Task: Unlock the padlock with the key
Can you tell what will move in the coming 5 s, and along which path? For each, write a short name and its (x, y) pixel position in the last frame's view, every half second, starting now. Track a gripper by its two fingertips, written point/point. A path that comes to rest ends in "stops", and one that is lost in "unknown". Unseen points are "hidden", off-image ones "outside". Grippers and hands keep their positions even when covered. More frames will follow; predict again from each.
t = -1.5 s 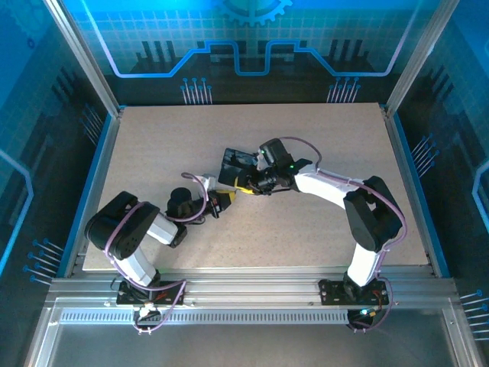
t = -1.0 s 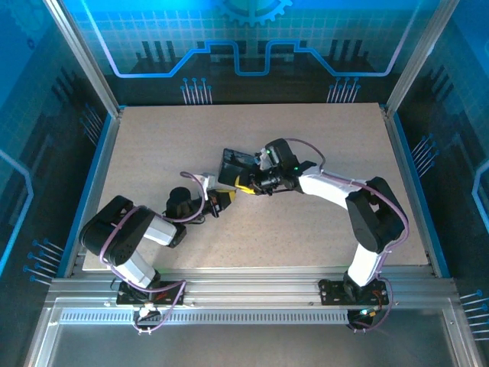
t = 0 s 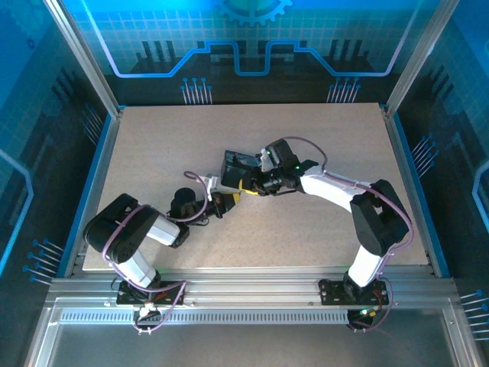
small blue padlock: (241, 188) (239, 188) (243, 191) (238, 186) (238, 184) (239, 185) (239, 185) (241, 189) (245, 195) (249, 196) (249, 199)
small silver keys on ring: (240, 193) (238, 194) (241, 197) (237, 192) (235, 190) (236, 190) (237, 190) (239, 194) (242, 200) stops
robot's left gripper: (238, 195)/(238, 195) (235, 193)/(235, 193) (240, 198)/(240, 198) (235, 193)/(235, 193) (234, 191)/(234, 191) (234, 191)/(234, 191) (235, 192)/(235, 192) (239, 192)/(239, 192) (242, 197)/(242, 197) (243, 196)/(243, 196) (243, 204)/(243, 204)
robot's right gripper: (241, 189)/(244, 190) (238, 187)/(240, 188) (242, 192)/(245, 193) (238, 187)/(241, 189) (237, 185)/(240, 186) (236, 185)/(239, 186) (236, 186)/(239, 188) (239, 189)/(242, 190) (239, 195)/(248, 197) (243, 199)/(256, 204) (246, 200)/(257, 207)

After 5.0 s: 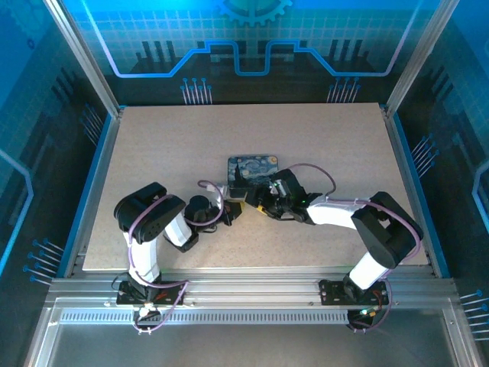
robot's right gripper: (246, 200)/(257, 207) (244, 195)/(251, 200) (246, 197)/(248, 199) (245, 197)/(247, 199) (245, 197)/(247, 198) (245, 197)/(247, 198) (245, 197)/(247, 198) (247, 200)/(249, 201) (247, 201)/(254, 205) (253, 199)/(265, 205) (246, 206)/(258, 211)

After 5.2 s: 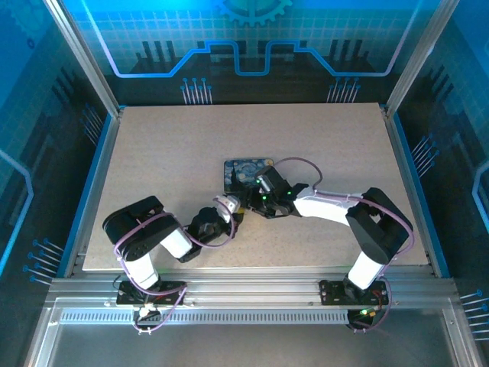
small blue padlock: hidden hidden (255, 203) (258, 202) (260, 194) (261, 189) (263, 192) (265, 192) (266, 192) (280, 184) (299, 173)
small silver keys on ring: hidden hidden (252, 214) (255, 214) (257, 204) (258, 201) (258, 206) (259, 205) (260, 203) (275, 195) (295, 185)
robot's left gripper: (243, 210)/(243, 210) (243, 211)/(243, 211) (243, 211)/(247, 214) (237, 205)/(246, 211) (234, 201)/(242, 206) (235, 204)/(242, 209) (235, 204)/(243, 208) (235, 204)/(243, 209) (235, 204)/(243, 208) (233, 203)/(241, 207) (222, 194)/(232, 199)
robot's right gripper: (241, 204)/(253, 208) (245, 206)/(248, 208) (250, 208)/(251, 209) (260, 207)/(261, 207) (261, 200)/(262, 201) (260, 199)/(261, 199) (261, 199)/(262, 199) (264, 196)/(265, 197) (265, 195)/(266, 195) (271, 195)/(271, 195) (300, 177)/(301, 177)

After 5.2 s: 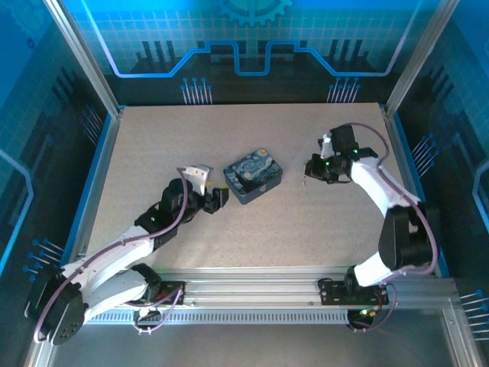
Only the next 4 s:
small blue padlock: (307, 168) (317, 174) (323, 173) stops
small silver keys on ring: (304, 180) (311, 182) (320, 179) (321, 178) (321, 178) (321, 178) (321, 178) hidden hidden
robot's left gripper: (211, 182)/(226, 187) (209, 187)/(225, 192) (206, 186)/(223, 192) (183, 177)/(209, 183) (161, 179)/(188, 178) (156, 181)/(183, 180) (164, 178)/(190, 180) (157, 170)/(183, 169) (157, 171)/(183, 170)
robot's right gripper: (307, 172)/(307, 173) (316, 178)/(317, 178) (322, 171)/(333, 171) (321, 159)/(349, 158) (327, 182)/(355, 182) (321, 177)/(348, 176) (319, 177)/(346, 174) (320, 170)/(346, 168) (320, 170)/(346, 168)

